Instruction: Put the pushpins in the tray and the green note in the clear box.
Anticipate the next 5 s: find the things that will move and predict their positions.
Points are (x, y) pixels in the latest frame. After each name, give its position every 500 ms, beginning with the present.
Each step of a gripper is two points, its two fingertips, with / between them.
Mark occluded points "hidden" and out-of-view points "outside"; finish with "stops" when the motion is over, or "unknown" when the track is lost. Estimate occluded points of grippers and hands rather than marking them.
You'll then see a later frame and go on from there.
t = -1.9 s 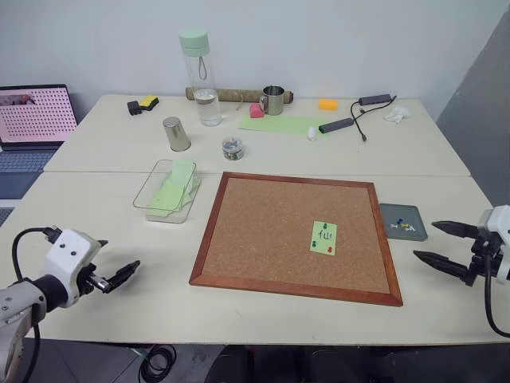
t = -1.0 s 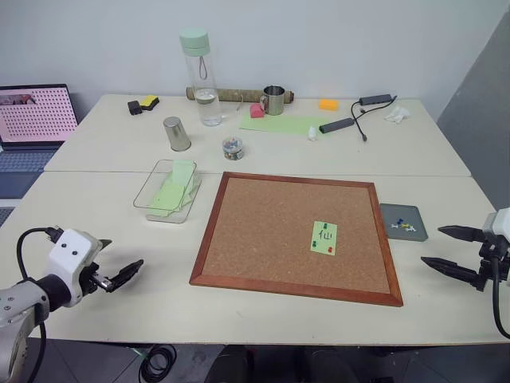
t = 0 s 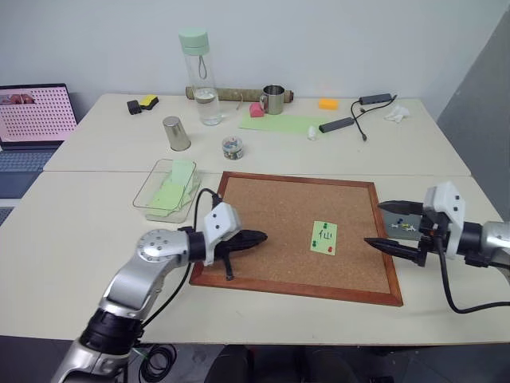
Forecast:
green pushpin: (325, 226) (325, 226) (325, 226) (325, 226) (326, 213) (379, 212) hidden hidden (407, 216) stops
red pushpin: (330, 249) (330, 249) (330, 249) (330, 249) (330, 249) (330, 249) (330, 249) (330, 249) (330, 249) (330, 249) (329, 239)
left gripper: (268, 237)/(266, 235) (277, 239)/(276, 236) (280, 239)/(279, 237) (280, 239)/(279, 237) (280, 239)/(279, 236) (281, 241)/(280, 239) (283, 243)/(281, 241) stops
right gripper: (363, 239)/(377, 205) (333, 234)/(344, 207) (321, 230)/(327, 214) (321, 227)/(323, 221) (322, 214)/(323, 211) (375, 212)/(376, 210) (391, 215)/(404, 207) (347, 242)/(360, 221) (327, 250)/(336, 231) (325, 248)/(328, 242) (326, 238)/(327, 235)

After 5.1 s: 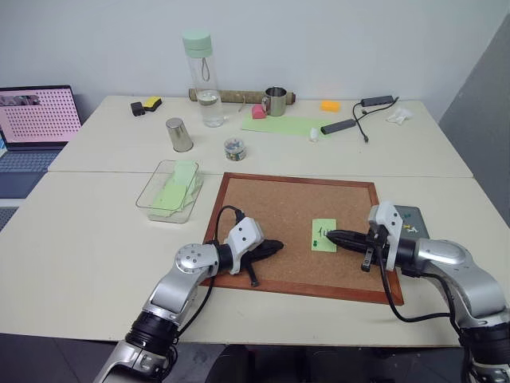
green paper note with a written character: (324, 235) (324, 237) (324, 237) (324, 237) (324, 237) (324, 237) (327, 216) (330, 204) (316, 197) (312, 198) (311, 199)
red pushpin: (329, 236) (379, 211) (399, 221) (400, 222) (401, 223) (401, 223) (401, 223) hidden hidden hidden hidden
green pushpin: (315, 243) (315, 243) (315, 243) (315, 243) (315, 243) (315, 243) (317, 223) (320, 215) (310, 216) (305, 217) (302, 217)
left gripper: (284, 245)/(282, 243) (284, 245)/(283, 243) (285, 245)/(284, 243) (285, 247)/(284, 244) (285, 248)/(284, 246) (285, 248)/(284, 246) (286, 247)/(284, 245) (294, 211)/(284, 203) (320, 200)/(317, 198) (318, 199)/(316, 197) (315, 199)/(313, 197)
right gripper: (326, 235)/(327, 233) (375, 211)/(377, 208) (395, 217)/(404, 214) (353, 232)/(362, 220) (310, 247)/(320, 227) (310, 244)/(312, 241) (313, 223)/(315, 219) (316, 216)/(317, 212) (305, 219)/(307, 213) (300, 219)/(302, 215) (297, 220)/(297, 215)

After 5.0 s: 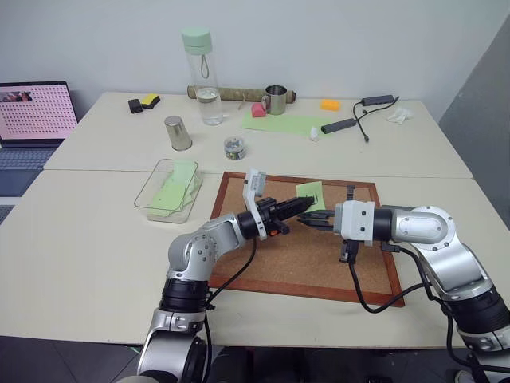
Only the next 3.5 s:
green paper note with a written character: (311, 199) (305, 211) (302, 211) (278, 206) (213, 184) (168, 165) (174, 174) (179, 183)
green pushpin: (302, 217) (325, 202) (380, 218) hidden hidden (407, 229) stops
left gripper: (315, 199)/(313, 197) (310, 207)/(308, 205) (307, 207)/(305, 205) (284, 203)/(282, 200) (218, 181)/(217, 179) (166, 167)/(160, 161) (154, 188)/(138, 172) (142, 208)/(116, 183)
right gripper: (297, 220)/(297, 215) (320, 203)/(322, 199) (376, 218)/(378, 215) (378, 211)/(394, 195) (334, 200)/(348, 166) (318, 210)/(326, 171) (335, 218)/(346, 182) (352, 226)/(367, 194)

